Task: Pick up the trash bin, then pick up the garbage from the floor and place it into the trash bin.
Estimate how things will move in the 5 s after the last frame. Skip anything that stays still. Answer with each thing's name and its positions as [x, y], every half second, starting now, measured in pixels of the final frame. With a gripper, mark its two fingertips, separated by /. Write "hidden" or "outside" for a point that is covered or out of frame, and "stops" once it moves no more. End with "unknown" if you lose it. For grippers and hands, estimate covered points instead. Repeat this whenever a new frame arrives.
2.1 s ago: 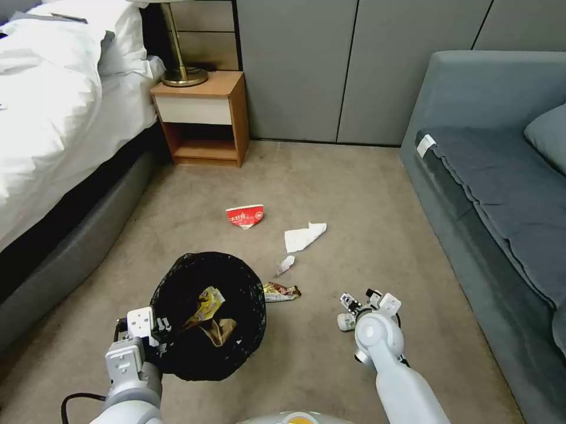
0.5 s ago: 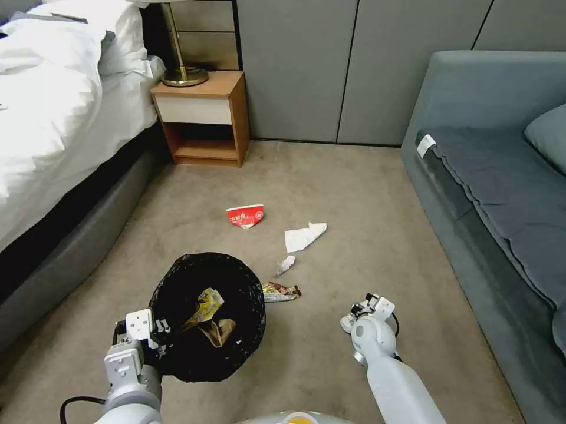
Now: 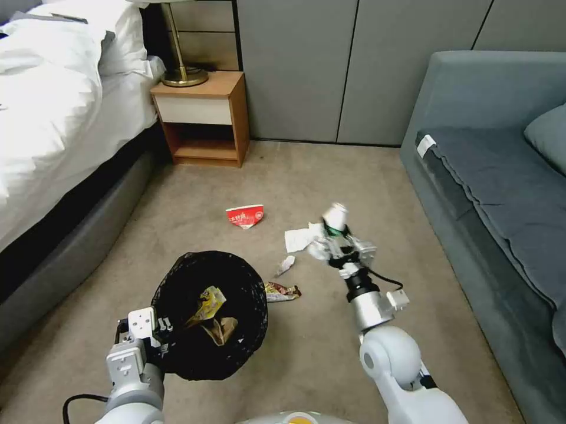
black-lined trash bin: [210, 315] [213, 320] [221, 322] [223, 321] [218, 320] [213, 316] [214, 313] [213, 313] stops
white bottle with green label: [328, 231] [244, 298] [221, 302] [223, 314] [229, 312] [230, 316] [232, 312] [231, 312] [231, 310] stops
gold and red snack wrapper: [275, 292] [275, 292] [275, 292] [275, 292] [275, 292] [275, 292] [275, 292] [286, 292] [296, 310] [307, 328] [316, 343]
clear water bottle with green label: hidden hidden hidden hidden hidden hidden hidden [242, 278] [252, 292] [261, 305] [269, 316]
small white and clear plastic wrapper: [285, 266] [285, 266] [285, 266] [285, 266] [285, 266] [285, 266] [285, 266] [298, 266] [311, 282] [323, 299] [333, 312]
robot's left gripper: [158, 307]/[158, 307] [163, 310]/[164, 310] [170, 312]/[171, 312] [172, 311]/[173, 311] [168, 310]/[169, 310] [162, 305]/[162, 305] [163, 303]/[163, 303] [162, 303]/[163, 303] stops
robot's right gripper: [334, 218]/[321, 219] [240, 281]/[228, 298] [220, 285]/[209, 300] [234, 278]/[205, 309] [249, 256]/[214, 290] [360, 228]/[315, 232] [357, 241]/[314, 246] stops

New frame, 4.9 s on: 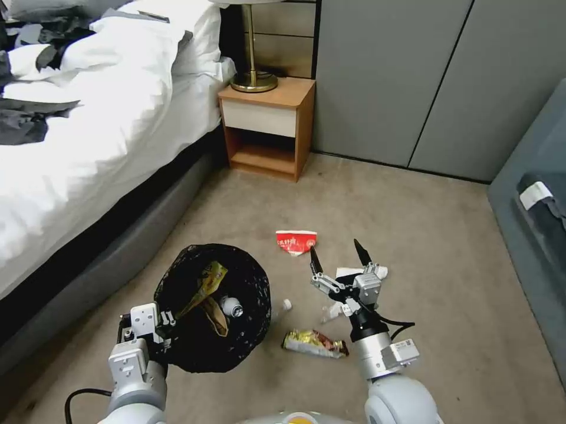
black-lined trash bin: [212, 308] [211, 310] [211, 311] [210, 313] [210, 316] [210, 315] [210, 315] [214, 317] [217, 318] [221, 318] [225, 318]
white bottle with green label: [231, 306] [229, 308] [228, 310] [227, 311] [226, 315] [225, 314] [227, 314] [230, 315] [233, 316] [236, 316] [239, 315]
gold and red snack wrapper: [316, 343] [316, 343] [316, 343] [316, 343] [316, 343] [311, 347] [311, 349] [280, 307] [249, 265] [223, 286] [214, 299]
robot's left gripper: [161, 299]/[161, 299] [160, 299]/[160, 299] [159, 301]/[159, 301] [159, 303]/[159, 303] [158, 307]/[159, 307] [157, 306]/[157, 306] [159, 305]/[160, 305] [161, 306]/[162, 306] [166, 307]/[166, 307] [170, 308]/[171, 307] [173, 308]/[174, 307]
robot's right gripper: [354, 242]/[313, 249] [350, 244]/[311, 260] [331, 302]/[313, 338] [328, 322]/[317, 357] [316, 323]/[304, 351] [309, 338]/[303, 350] [308, 344]/[308, 344] [304, 276]/[304, 276] [254, 245]/[254, 246] [223, 288]/[223, 288] [214, 298]/[211, 302]

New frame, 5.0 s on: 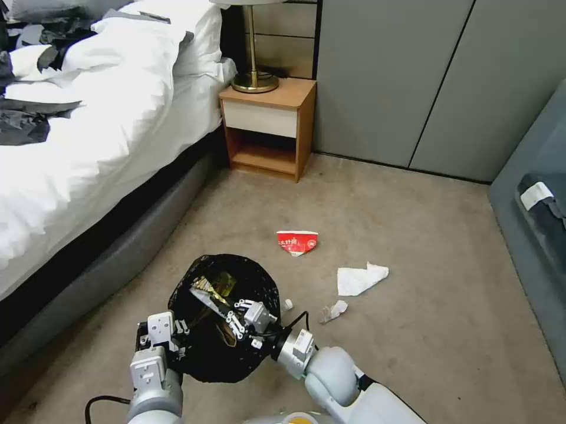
black-lined trash bin: [225, 318] [225, 317] [222, 318] [220, 317] [218, 313] [216, 312] [215, 311] [214, 312] [212, 314] stops
gold and red snack wrapper: [214, 299] [211, 326] [210, 329] [210, 329] [210, 326] [210, 324] [209, 323] [209, 324] [208, 328] stops
clear water bottle with green label: [269, 316] [269, 316] [269, 316] [269, 316] [272, 317] [297, 317] [326, 319] stops
small white and clear plastic wrapper: [333, 312] [333, 312] hidden hidden [336, 313] [366, 324] hidden [401, 340] stops
robot's left gripper: [173, 308]/[174, 307] [174, 306]/[175, 306] [172, 306]/[173, 306] [169, 307]/[169, 307] [166, 303]/[167, 303] [164, 302]/[165, 302] [163, 301]/[164, 301] [162, 302]/[163, 302] [161, 307]/[162, 306] [162, 309]/[162, 309] [160, 311]/[161, 311]
robot's right gripper: [214, 298]/[211, 302] [223, 294]/[203, 319] [246, 262]/[213, 301] [344, 211]/[297, 234] [368, 242]/[325, 255] [365, 244]/[322, 257] [361, 247]/[319, 256] [344, 259]/[316, 284] [340, 284]/[336, 320] [337, 298]/[333, 332] [329, 297]/[325, 329]

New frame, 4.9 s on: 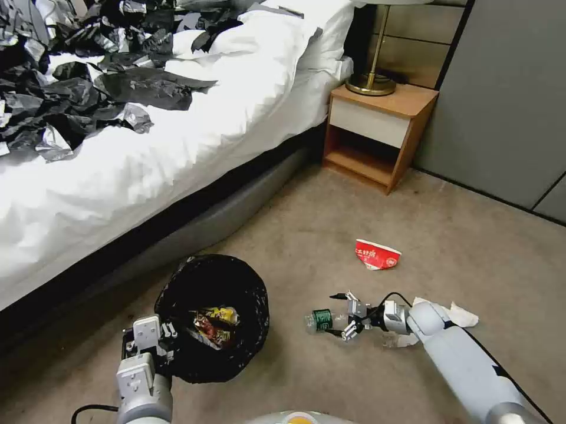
black-lined trash bin: [211, 318] [210, 320] [213, 319] [216, 319] [218, 318] [221, 317] [223, 314] stops
white bottle with green label: [230, 318] [229, 320] [231, 319] [233, 319] [236, 318] [239, 317] [240, 313] stops
gold and red snack wrapper: [207, 330] [206, 332] [208, 332] [210, 331] [214, 330] [217, 329] [219, 326] stops
clear water bottle with green label: [330, 320] [329, 315] [321, 277] [314, 238] [251, 239] [226, 281] [225, 299] [223, 315] [218, 324] stops
small white and clear plastic wrapper: [401, 340] [401, 340] [401, 340] [401, 340] [401, 340] [401, 340] [401, 340] [401, 340] hidden hidden [370, 324]
robot's left gripper: [160, 311]/[161, 310] [159, 313]/[159, 312] [161, 312]/[162, 312] [165, 309]/[165, 309] [168, 308]/[168, 307] [170, 307]/[171, 307] [173, 304]/[174, 304] [174, 300]/[174, 300] stops
robot's right gripper: [331, 298]/[326, 330] [321, 303]/[317, 322] [318, 313]/[316, 320] [307, 229]/[302, 235] [246, 231]/[237, 240] [222, 274]/[215, 283] [225, 283]/[209, 304] [239, 272]/[208, 311] [301, 212]/[257, 245] [385, 239]/[337, 250] [383, 238]/[337, 247]

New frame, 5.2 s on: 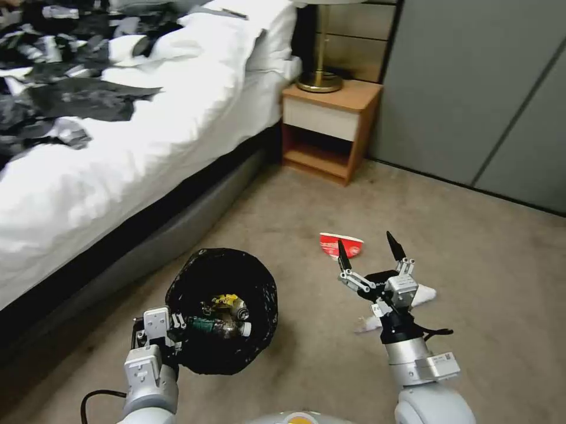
small white and clear plastic wrapper: [370, 324] [331, 313] [316, 308] [316, 308] [316, 308] [316, 308] [316, 309] [317, 310] [319, 313] [309, 246] [242, 283]
robot's right gripper: [387, 234]/[341, 242] [383, 235]/[336, 244] [377, 236]/[333, 244] [339, 276]/[306, 278] [336, 299]/[307, 301] [336, 300]/[309, 301] [326, 311]/[305, 312] [324, 307]/[315, 307] [323, 306]/[323, 306] [307, 223]/[307, 223] [234, 265]/[234, 265]

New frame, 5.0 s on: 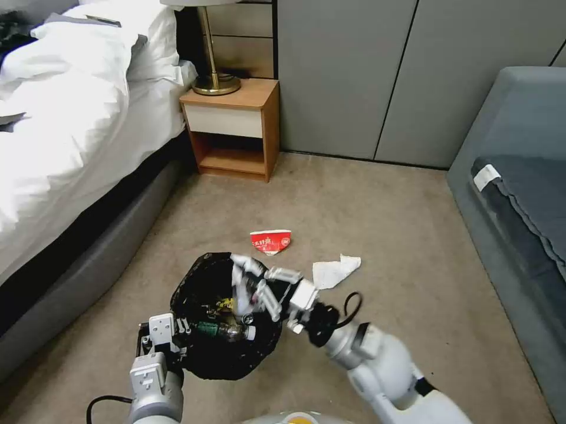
small white and clear plastic wrapper: [242, 283] [233, 289] [230, 296] [238, 305] [246, 314] stops
robot's right gripper: [234, 265]/[234, 265] [224, 278]/[223, 278] [227, 270]/[215, 285] [245, 262]/[216, 296] [269, 230]/[233, 262] [392, 220]/[343, 229] [404, 241]/[358, 246] [402, 236]/[357, 241] [392, 233]/[347, 240] [381, 242]/[340, 247] [363, 306]/[328, 311]

